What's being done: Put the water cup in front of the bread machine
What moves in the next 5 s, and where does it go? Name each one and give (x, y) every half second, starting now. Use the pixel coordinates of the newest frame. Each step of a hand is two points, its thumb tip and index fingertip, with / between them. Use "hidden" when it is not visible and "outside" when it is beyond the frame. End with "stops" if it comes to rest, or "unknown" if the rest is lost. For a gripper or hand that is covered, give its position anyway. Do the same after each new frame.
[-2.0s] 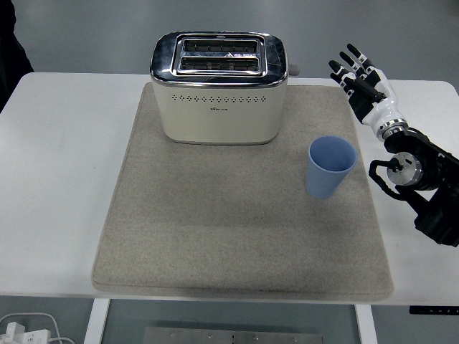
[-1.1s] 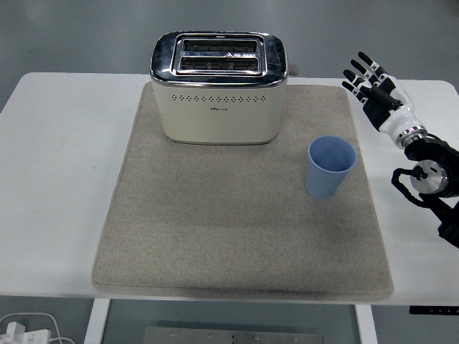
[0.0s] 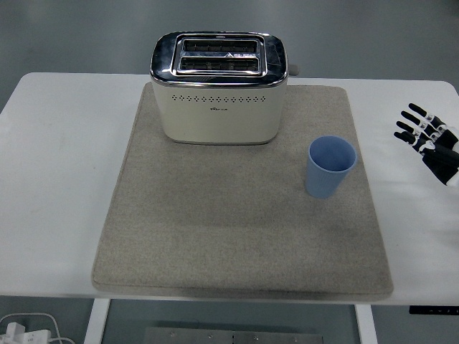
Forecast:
blue plastic cup: (330, 166) (330, 166) (330, 166) (330, 166) (330, 166) (330, 166) (330, 166) (328, 165) (325, 165) (318, 166) (310, 169)
black and white robot hand: (425, 150)/(410, 105) (424, 173)/(412, 123) (384, 178)/(392, 137) (365, 181)/(376, 140) (354, 184)/(366, 141) (344, 184)/(357, 141) (333, 182)/(345, 137) (318, 178)/(331, 132) (309, 177)/(323, 132) (299, 178)/(312, 134) (291, 181)/(302, 137)

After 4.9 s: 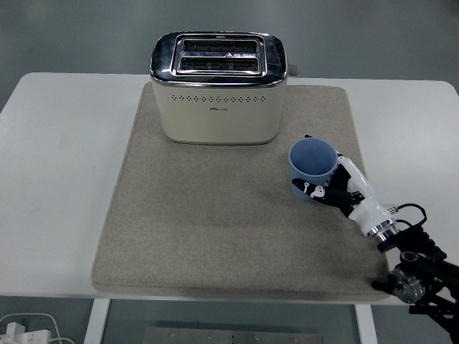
blue plastic cup: (311, 168) (304, 172) (296, 165) (272, 160) (243, 154) (226, 152) (217, 151) (221, 153) (224, 156) stops
black and white robot hand: (292, 181)/(305, 136) (286, 183)/(294, 142) (278, 177)/(284, 135) (255, 173)/(260, 130) (227, 167)/(233, 125) (209, 165)/(217, 123) (199, 164)/(208, 123) (202, 164)/(209, 124) (205, 167)/(211, 128) (206, 167)/(213, 126) (205, 168)/(215, 122)

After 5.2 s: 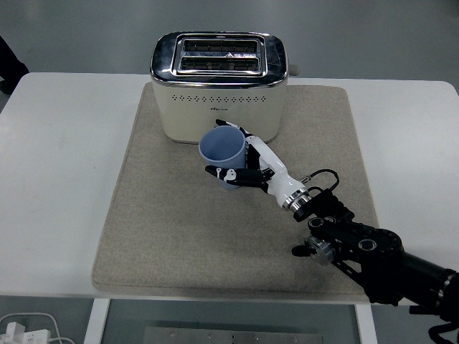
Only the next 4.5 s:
blue plastic cup: (224, 156) (234, 156) (244, 152) (243, 151) (242, 152) (244, 154) (246, 154) (251, 156) stops
black and white robot hand: (205, 168)/(216, 121) (216, 171)/(226, 123) (233, 168)/(242, 123) (236, 166)/(244, 121) (239, 164)/(247, 119) (246, 166)/(255, 120) (254, 165)/(263, 119) (274, 161)/(284, 116) (311, 146)/(324, 104) (350, 120)/(368, 83)

